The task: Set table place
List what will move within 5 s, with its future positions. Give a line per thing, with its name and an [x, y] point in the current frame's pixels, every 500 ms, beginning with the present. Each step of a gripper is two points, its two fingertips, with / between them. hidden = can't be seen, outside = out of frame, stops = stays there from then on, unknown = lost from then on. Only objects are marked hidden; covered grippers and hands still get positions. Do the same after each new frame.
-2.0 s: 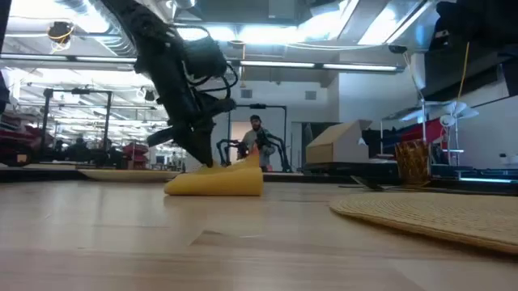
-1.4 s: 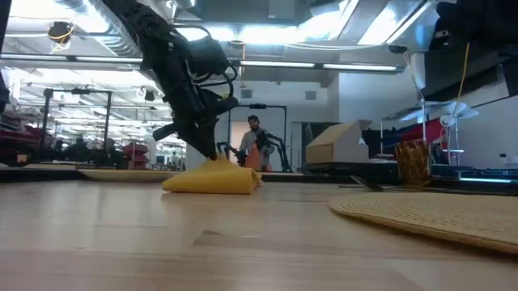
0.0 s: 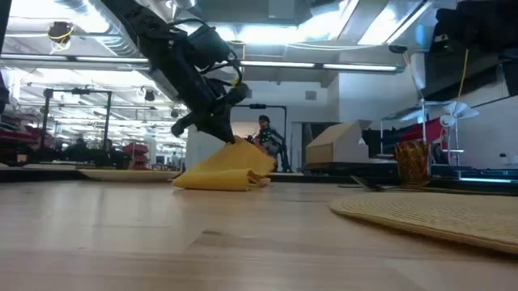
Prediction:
yellow folded cloth napkin: [227, 168] [227, 168] [227, 168] [227, 173] [227, 178] [227, 179] [227, 179] [219, 180] [207, 182] [201, 183] [206, 182]
left gripper: [231, 143]/[235, 141] [231, 141]/[234, 140] [230, 142]/[235, 140] [228, 153]/[238, 147] [225, 164]/[241, 155] [225, 170]/[239, 162] [226, 173]/[234, 169] [218, 173]/[222, 171] [202, 171]/[206, 170] [196, 171]/[201, 170] [203, 172]/[211, 171]

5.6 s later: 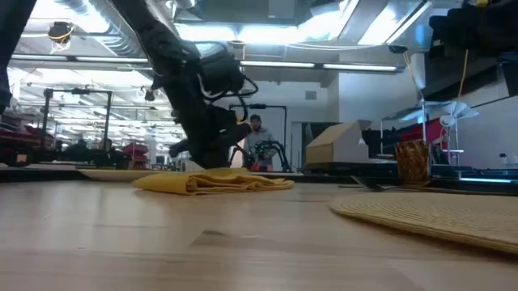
yellow folded cloth napkin: [211, 182] [220, 183] [228, 183] stops
left gripper: [212, 174]/[223, 173] [217, 164]/[225, 163] [222, 155]/[227, 153] [199, 166]/[204, 164] [161, 187]/[167, 186] [169, 172]/[174, 171] [183, 151]/[187, 149] [162, 153]/[166, 152] [141, 156]/[145, 154] [157, 151]/[162, 149] [193, 144]/[199, 142]
right gripper: [428, 54]/[432, 57] [428, 54]/[432, 57] [428, 54]/[432, 57] [428, 54]/[432, 57] [428, 54]/[432, 57] [428, 55]/[432, 57] [428, 55]/[432, 57] [428, 55]/[432, 57] [428, 55]/[432, 57] [423, 60]/[426, 63] [410, 82]/[413, 86]

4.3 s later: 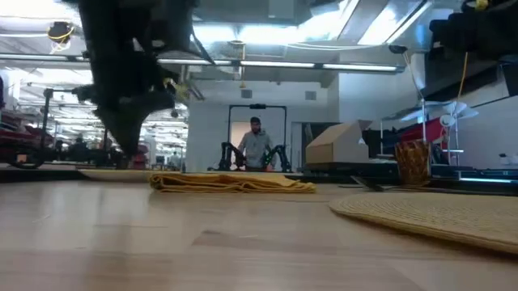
yellow folded cloth napkin: [228, 183] [228, 183] [228, 183] [226, 183] [224, 183] [224, 183] [221, 184] [185, 188] [138, 189] stops
left gripper: [128, 158]/[132, 156] [202, 141]/[206, 138] [181, 150]/[187, 147] [162, 152]/[167, 150] [142, 154]/[146, 153] [242, 161]/[247, 159] [259, 187]/[265, 185] [200, 191]/[209, 189] [90, 181]/[100, 179] [26, 172]/[37, 170] outside
right gripper: [428, 55]/[432, 57] [414, 67]/[417, 72] [404, 103]/[406, 108] [402, 109]/[405, 114] [401, 115]/[403, 119] [400, 115]/[403, 119] [400, 114]/[402, 119] [399, 113]/[401, 117] [399, 110]/[401, 114] stops

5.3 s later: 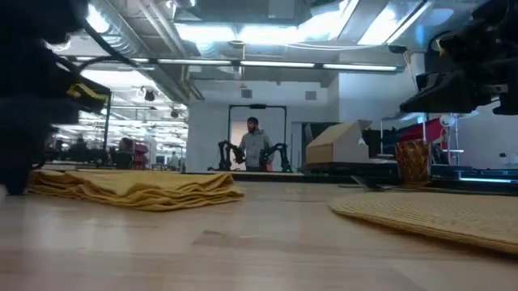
yellow folded cloth napkin: [138, 189] [170, 191] stops
left gripper: [10, 194]/[21, 192] [110, 181]/[119, 178] [161, 170]/[167, 168] [156, 143]/[162, 140] [128, 125]/[136, 121] [118, 121]/[125, 116] stops
right gripper: [399, 106]/[401, 111] [399, 106]/[401, 111] [396, 90]/[398, 95] [389, 72]/[391, 77] [361, 91]/[364, 96] [303, 118]/[314, 130] [253, 135]/[273, 155] [240, 152]/[262, 172] [234, 163]/[255, 185] [228, 174]/[248, 197] [229, 178]/[242, 194]

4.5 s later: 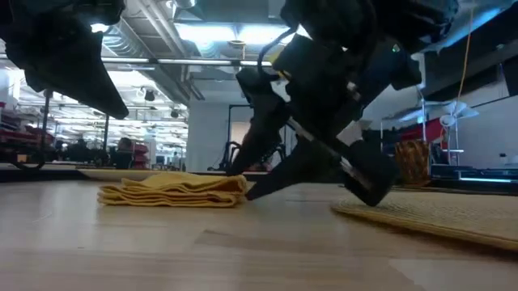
yellow folded cloth napkin: [175, 190] [173, 190] [172, 190] [169, 182] [162, 172] [152, 165] [144, 162] [144, 162] [143, 159] [141, 160] [140, 168]
left gripper: [120, 119]/[127, 114] [120, 119]/[127, 114] [120, 119]/[127, 114] [120, 119]/[127, 114] [120, 119]/[127, 114] [119, 118]/[127, 114] [110, 123]/[117, 118] [63, 150]/[71, 143] [27, 193]/[37, 184] [41, 211]/[52, 191] [59, 208]/[73, 181]
right gripper: [228, 174]/[248, 197] [229, 178]/[242, 194] [229, 182]/[236, 191] [206, 152]/[211, 161] [180, 114]/[184, 124] [169, 95]/[173, 105] [163, 86]/[168, 96] [163, 85]/[168, 96] [161, 81]/[165, 91] [154, 81]/[158, 92] [149, 90]/[156, 102]

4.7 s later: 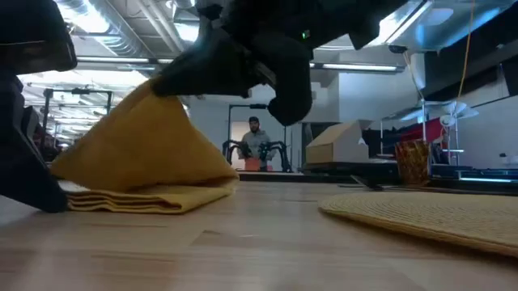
yellow folded cloth napkin: [140, 162] [139, 172] [139, 182] [138, 192] stops
left gripper: [58, 209]/[69, 182] [59, 208]/[76, 181] [59, 208]/[83, 180] [60, 208]/[91, 179] [69, 168]/[92, 147] [78, 127]/[92, 115] [81, 87]/[91, 78] [102, 59]/[111, 50] [122, 31]/[130, 22] [111, 29]/[119, 21] [91, 45]/[99, 38]
right gripper: [151, 83]/[155, 94] [148, 95]/[156, 108] [146, 106]/[157, 121] [143, 117]/[158, 135] [180, 134]/[191, 146] [216, 150]/[225, 156] [258, 164]/[264, 165] [279, 133]/[284, 136] [300, 102]/[304, 107] [308, 82]/[311, 89] [320, 70]/[322, 77]

